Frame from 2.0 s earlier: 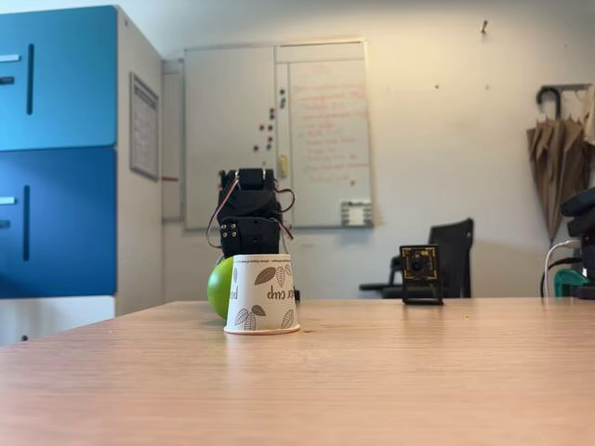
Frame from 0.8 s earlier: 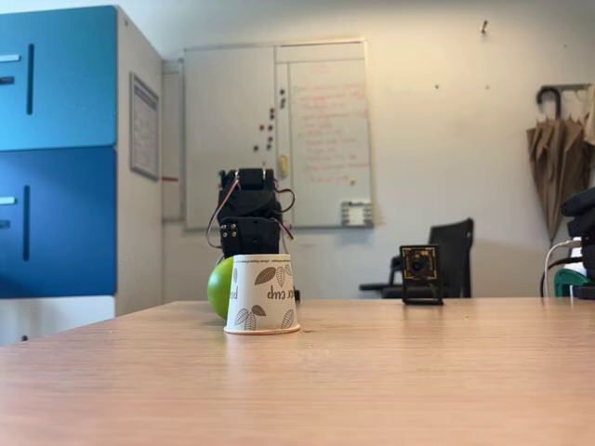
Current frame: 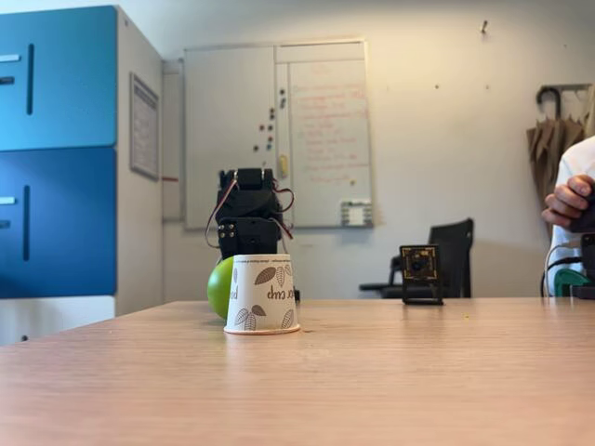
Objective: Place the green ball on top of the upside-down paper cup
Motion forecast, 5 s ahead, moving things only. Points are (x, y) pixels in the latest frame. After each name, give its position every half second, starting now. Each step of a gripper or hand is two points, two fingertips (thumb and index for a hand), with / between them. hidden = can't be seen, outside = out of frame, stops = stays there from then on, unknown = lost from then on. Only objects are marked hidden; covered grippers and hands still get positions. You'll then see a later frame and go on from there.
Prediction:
green ball: (240, 289) (240, 289) (240, 289) (240, 289) (240, 289) (240, 289) (240, 289) (241, 286) (239, 274) (238, 233) (248, 154)
human hand: (592, 180)/(588, 192) (593, 177)/(588, 186) (593, 113)/(593, 121) (593, 102)/(593, 113) (593, 93)/(593, 106) outside outside outside (593, 98)/(593, 123) (593, 101)/(593, 129) (593, 96)/(592, 118)
gripper: (248, 309)/(248, 309) (247, 252)/(247, 252) (256, 197)/(239, 197) (285, 219)/(227, 217) (291, 246)/(219, 246) (281, 277)/(205, 279) (275, 294)/(199, 296) (270, 310)/(218, 311) (263, 289)/(215, 290) (255, 214)/(204, 213) (289, 142)/(233, 139)

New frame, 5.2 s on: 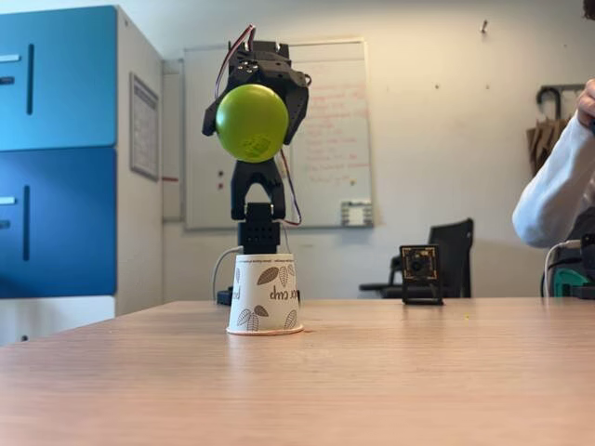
green ball: (252, 123) (276, 155) (267, 203) (263, 222) stops
gripper: (302, 165)/(246, 162) (302, 218)/(248, 217) (294, 244)/(240, 244) (298, 248)/(231, 248) (300, 241)/(223, 241) (303, 198)/(216, 196) (259, 181)/(227, 180) (247, 287)/(247, 287) (252, 308)/(252, 308) stops

